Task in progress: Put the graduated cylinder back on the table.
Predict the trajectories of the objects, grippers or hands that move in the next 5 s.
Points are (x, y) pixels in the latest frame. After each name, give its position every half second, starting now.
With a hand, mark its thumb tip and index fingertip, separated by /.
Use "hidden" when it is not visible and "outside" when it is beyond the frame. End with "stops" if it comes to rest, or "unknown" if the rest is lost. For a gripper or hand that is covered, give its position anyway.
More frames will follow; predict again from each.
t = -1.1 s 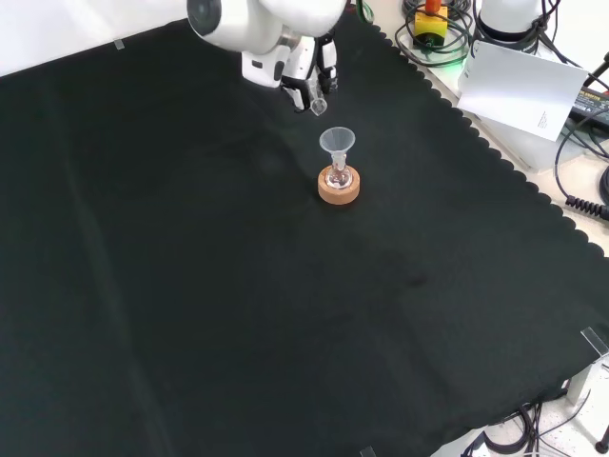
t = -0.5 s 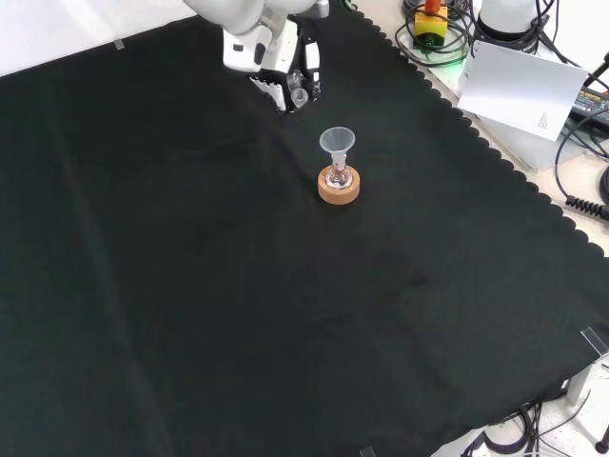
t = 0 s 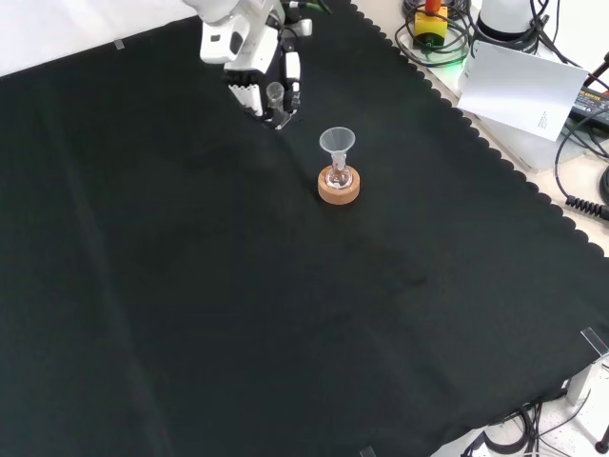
clear graduated cylinder: (276, 104) (256, 125) (238, 143) (227, 155) (219, 163) (216, 170) (217, 176) (218, 180) stops
white five-fingered robot hand: (294, 107)/(267, 119) (273, 130)/(248, 141) (254, 150)/(231, 161) (243, 163)/(221, 173) (235, 171)/(213, 181) (233, 179)/(210, 188) (233, 183)/(210, 195) (234, 182)/(204, 196) (232, 165)/(191, 178) (230, 149)/(179, 159) (228, 135)/(168, 145)

